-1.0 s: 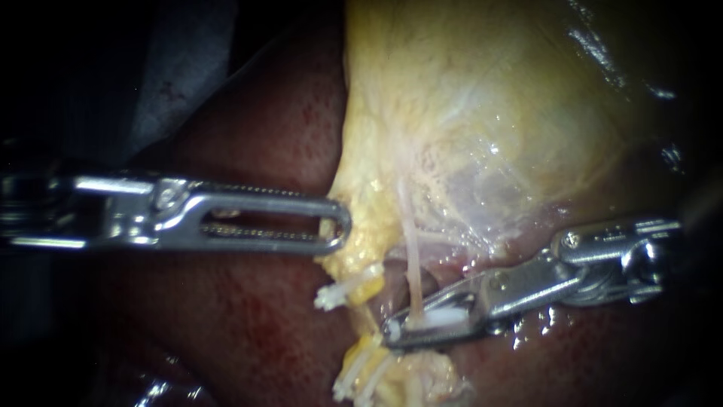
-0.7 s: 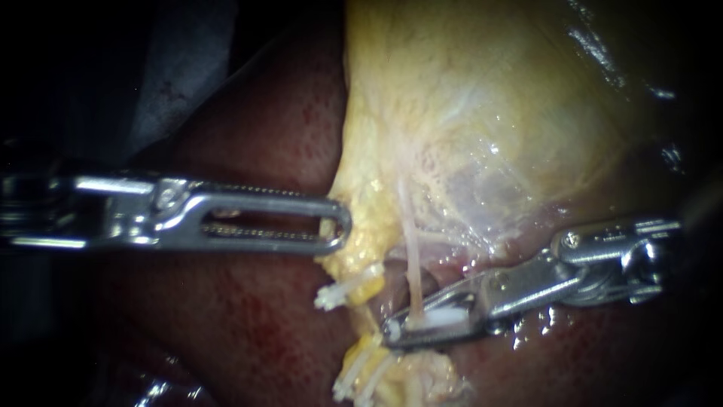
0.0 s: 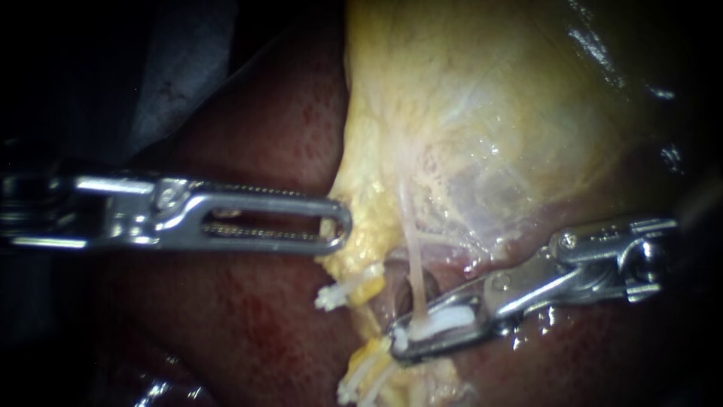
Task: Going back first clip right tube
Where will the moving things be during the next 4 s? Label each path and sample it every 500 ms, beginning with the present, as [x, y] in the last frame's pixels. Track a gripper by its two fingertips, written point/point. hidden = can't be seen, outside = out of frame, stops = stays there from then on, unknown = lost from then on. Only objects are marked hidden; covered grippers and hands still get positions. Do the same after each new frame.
yellow gallbladder: [488, 120] [488, 120] [488, 120] [488, 120] [488, 120] [491, 121] [496, 121] [501, 120] [505, 120]
left gripper: [350, 227]/[343, 222] [350, 226]/[343, 220] [350, 225]/[343, 220] [351, 226]/[344, 220] [353, 227]/[347, 221] [357, 226]/[350, 221] [367, 228]/[360, 222] [384, 231]/[377, 225] [395, 233]/[387, 227]
right gripper: [392, 327]/[395, 356] [406, 304]/[414, 362] [427, 290]/[434, 350] [456, 270]/[467, 332] [503, 217]/[521, 284] [519, 194]/[537, 264] [526, 186]/[544, 257] stops

